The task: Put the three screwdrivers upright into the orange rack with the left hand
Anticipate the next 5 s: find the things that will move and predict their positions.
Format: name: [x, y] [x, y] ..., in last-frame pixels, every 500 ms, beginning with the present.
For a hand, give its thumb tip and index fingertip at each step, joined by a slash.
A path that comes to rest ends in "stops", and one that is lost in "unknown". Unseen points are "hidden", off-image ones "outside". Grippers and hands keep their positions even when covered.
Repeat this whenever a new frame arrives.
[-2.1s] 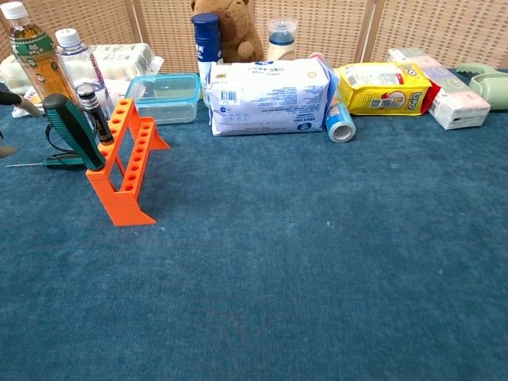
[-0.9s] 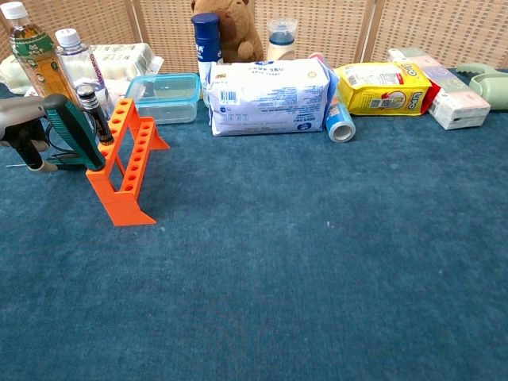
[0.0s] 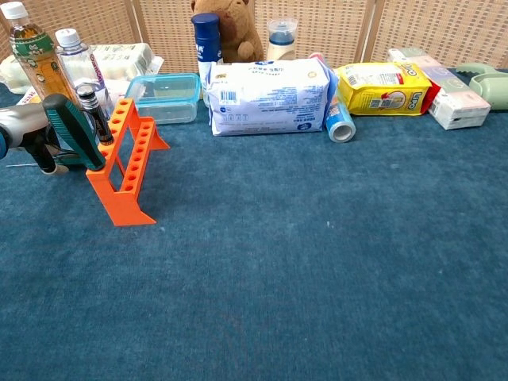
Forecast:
small green and black screwdriver: [57, 163] [57, 163] [57, 163] [59, 162] [62, 153] [60, 121] [43, 69] [43, 39] [63, 45] [78, 49] [79, 48]
left robot hand: [66, 169]/[57, 151] [64, 168]/[56, 152] [63, 169]/[56, 154] [62, 167]/[55, 154] [56, 158]/[50, 144] [43, 126]/[40, 108] [29, 69]/[29, 43] [30, 37]/[30, 6] [51, 46]/[49, 14] [65, 50]/[63, 19] [67, 48]/[64, 20]

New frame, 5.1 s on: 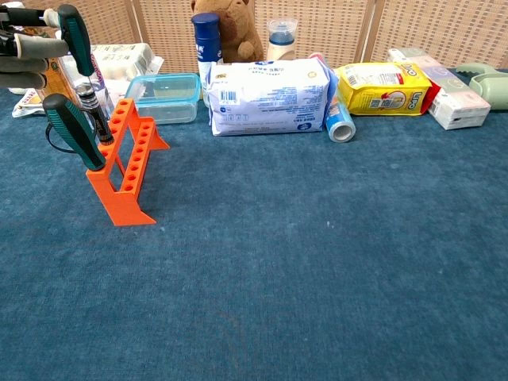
small green and black screwdriver: [79, 48] [82, 52] [80, 53] [83, 56] [88, 52] [95, 57] [99, 60] [91, 64] [89, 74] [91, 83] [102, 95]
left robot hand: [67, 48]/[63, 21] [70, 53]/[68, 26] [68, 55]/[67, 28] [71, 57]/[69, 30] [76, 52]/[75, 26] [84, 58]/[82, 32] [88, 62]/[87, 37] [79, 66]/[77, 40] [76, 75]/[73, 53] [78, 83]/[77, 62] [79, 86]/[88, 62]

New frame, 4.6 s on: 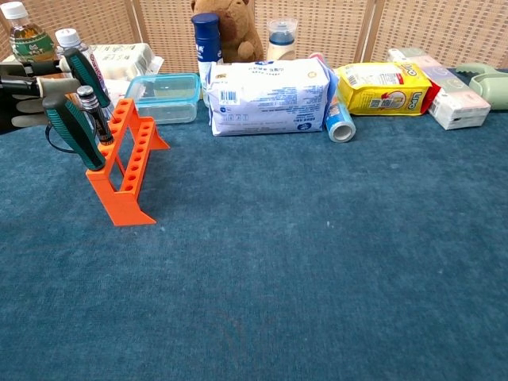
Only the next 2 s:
small green and black screwdriver: [91, 84] [105, 98] [116, 102] stops
left robot hand: [79, 85]/[78, 64] [79, 86]/[90, 62] [76, 70]/[92, 44] [30, 13]/[33, 2] outside

